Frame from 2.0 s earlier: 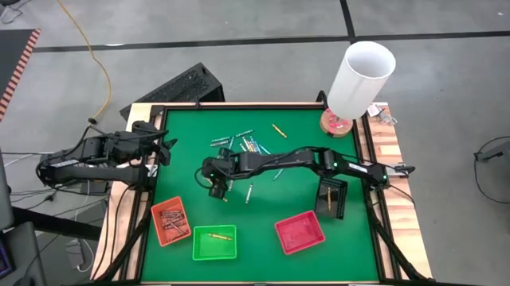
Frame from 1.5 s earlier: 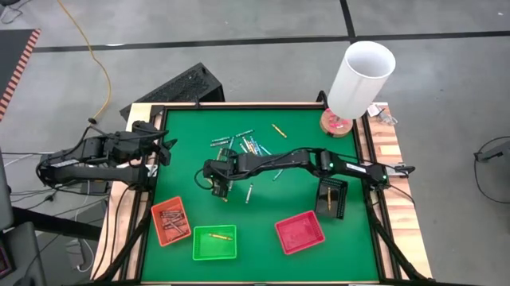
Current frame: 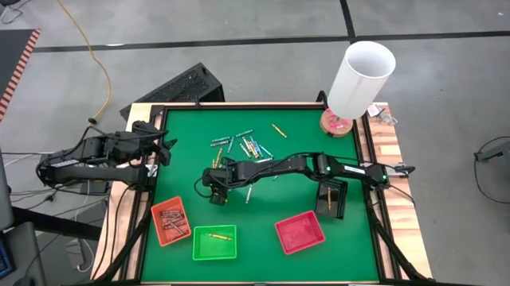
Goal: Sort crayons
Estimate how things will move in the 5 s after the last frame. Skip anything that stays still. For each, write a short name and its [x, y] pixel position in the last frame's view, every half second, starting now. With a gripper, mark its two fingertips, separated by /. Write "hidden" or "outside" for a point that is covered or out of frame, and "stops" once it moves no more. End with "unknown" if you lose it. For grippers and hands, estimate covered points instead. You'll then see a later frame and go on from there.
yellow crayon: [214, 185] hidden hidden hidden hidden [202, 224] [206, 230] [210, 236] [214, 238] hidden hidden
robot's right gripper: [214, 186]/[216, 178] [217, 186]/[219, 179] [219, 183]/[219, 182] [216, 180]/[216, 179] [210, 198]/[210, 198] [210, 224]/[210, 224] [213, 231]/[213, 231] [215, 236]/[215, 236] [218, 237]/[218, 237] [219, 239]/[220, 239] [220, 241]/[220, 239]

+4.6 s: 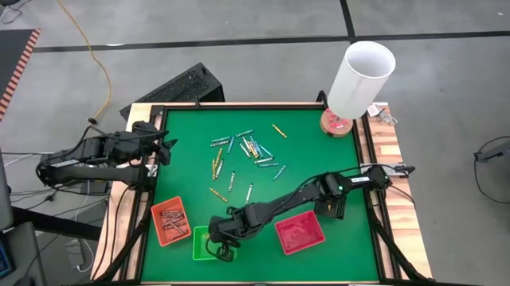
robot's right gripper: [220, 240]/[220, 239] [220, 242]/[220, 239] [215, 235]/[215, 232] [230, 185]/[230, 182] [272, 130]/[273, 127] [294, 117]/[295, 115] [290, 119]/[292, 117] [286, 130]/[289, 126] [261, 154]/[264, 149] [232, 195]/[233, 188] [223, 225]/[223, 217]

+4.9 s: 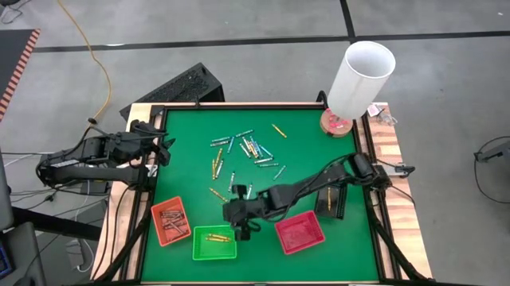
robot's left gripper: [168, 131]/[175, 140] [171, 136]/[177, 145] [171, 136]/[177, 145] [172, 141]/[178, 150] stops
robot's right gripper: [225, 220]/[225, 212] [237, 204]/[239, 197] [256, 187]/[259, 181] [294, 170]/[299, 165] [328, 188]/[335, 186] [330, 195]/[337, 193] [328, 195]/[334, 194] [326, 196]/[333, 195] [328, 196]/[330, 196] [329, 192]/[329, 192] [322, 184]/[322, 184]

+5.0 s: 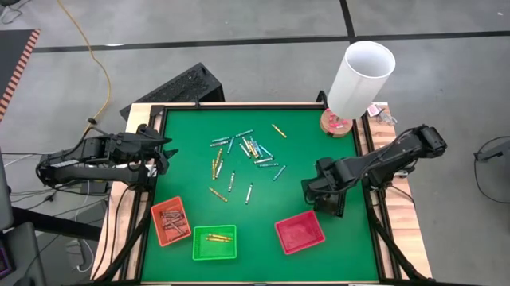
yellow crayon: hidden hidden [228, 211] [226, 217] [222, 226] [219, 236] stops
robot's right gripper: [322, 184]/[322, 184] [279, 181]/[279, 181] [239, 203]/[239, 203] [212, 220]/[212, 220] [213, 243]/[213, 243] [216, 243]/[216, 243] [216, 240]/[216, 239] [218, 241]/[217, 238] [231, 207]/[231, 203] [260, 151]/[261, 147] [264, 126]/[266, 123]

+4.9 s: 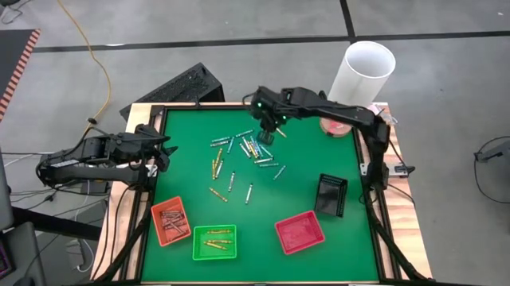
robot's right gripper: [263, 127]/[264, 124] [268, 135]/[269, 133] [262, 143]/[264, 141] [264, 148]/[265, 146] [263, 149]/[265, 147] [265, 154]/[266, 151] [268, 153]/[268, 153] [271, 146]/[271, 146] [309, 152]/[309, 152] [330, 173]/[330, 173] [332, 197]/[332, 197]

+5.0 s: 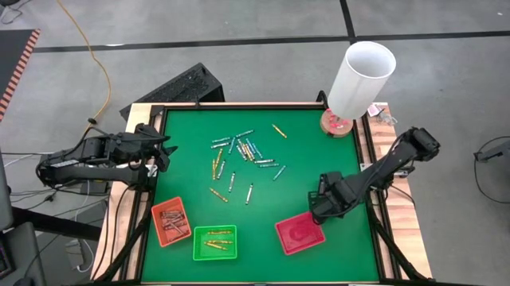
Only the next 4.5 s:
robot's right gripper: [332, 197]/[332, 197] [329, 194]/[329, 194] [327, 193]/[327, 193] [325, 193]/[329, 193] [324, 193]/[328, 192] [312, 179]/[315, 177] [288, 167]/[287, 163] [281, 165]/[280, 162] [283, 174]/[281, 171] [280, 174]/[278, 171]

